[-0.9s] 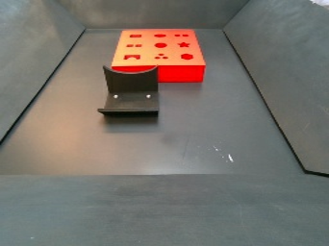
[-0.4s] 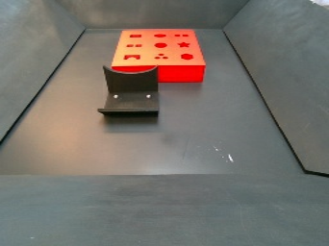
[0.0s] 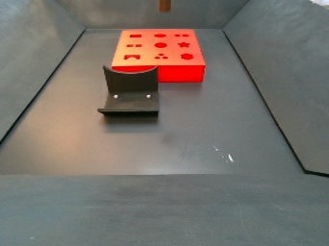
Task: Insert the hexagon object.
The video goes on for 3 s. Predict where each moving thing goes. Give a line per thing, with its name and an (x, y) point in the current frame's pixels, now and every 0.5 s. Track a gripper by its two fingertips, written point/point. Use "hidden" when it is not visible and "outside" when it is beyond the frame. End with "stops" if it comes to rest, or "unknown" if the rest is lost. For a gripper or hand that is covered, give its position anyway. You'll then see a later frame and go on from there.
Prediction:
brown hexagonal peg: (165, 1) (180, 24) (186, 32) (188, 31) (190, 32) (188, 36) (191, 39)
robot gripper: outside (173, 18)/(188, 20) (177, 25)/(194, 27) (181, 24)/(196, 27) (182, 24)/(198, 28) (180, 28)/(196, 32) (184, 31)/(199, 35)

